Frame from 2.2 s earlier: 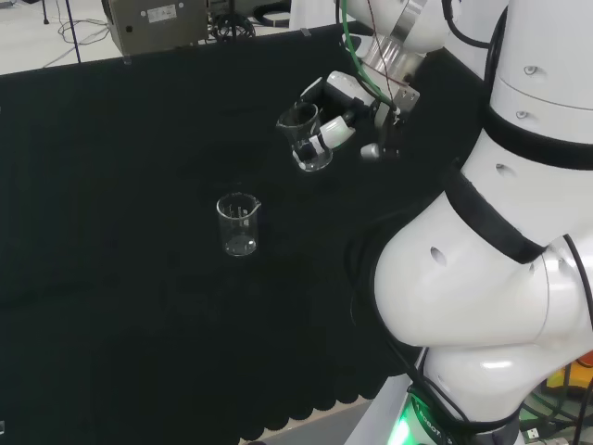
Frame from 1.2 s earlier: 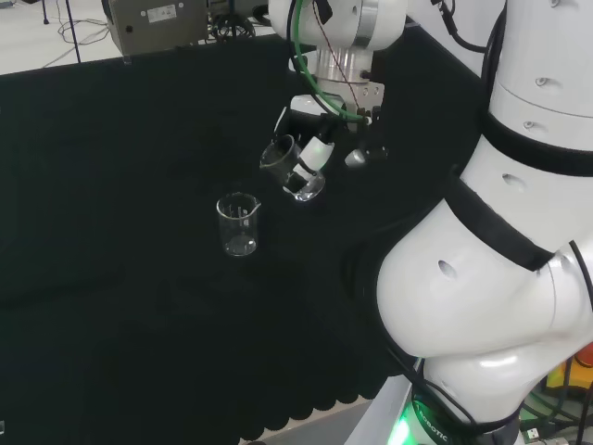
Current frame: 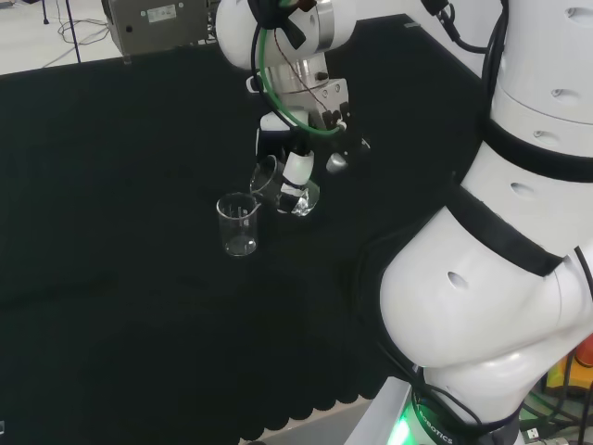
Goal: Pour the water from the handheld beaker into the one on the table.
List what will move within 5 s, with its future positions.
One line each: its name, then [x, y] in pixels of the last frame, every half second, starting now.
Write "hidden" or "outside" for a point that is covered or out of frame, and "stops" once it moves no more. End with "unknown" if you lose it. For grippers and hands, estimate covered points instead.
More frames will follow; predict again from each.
clear glass beaker: [284, 186] [284, 185] [281, 186] [278, 188] [276, 189] [274, 187] [272, 186] [270, 185] [268, 184] [265, 184] [263, 184]
robot's hand: [271, 197] [271, 194] [269, 197] [267, 197] [267, 199] [266, 197] [265, 196] [263, 196] [261, 196] stops

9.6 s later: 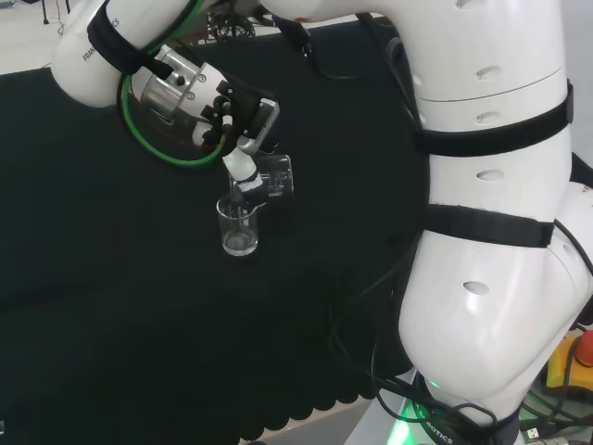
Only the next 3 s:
clear glass beaker: [260, 177] [259, 176] [258, 172] [258, 169] [261, 166] [264, 162] [267, 158]
robot's hand: [256, 188] [255, 188] [253, 184] [252, 181] [258, 176] [261, 174] [258, 168]

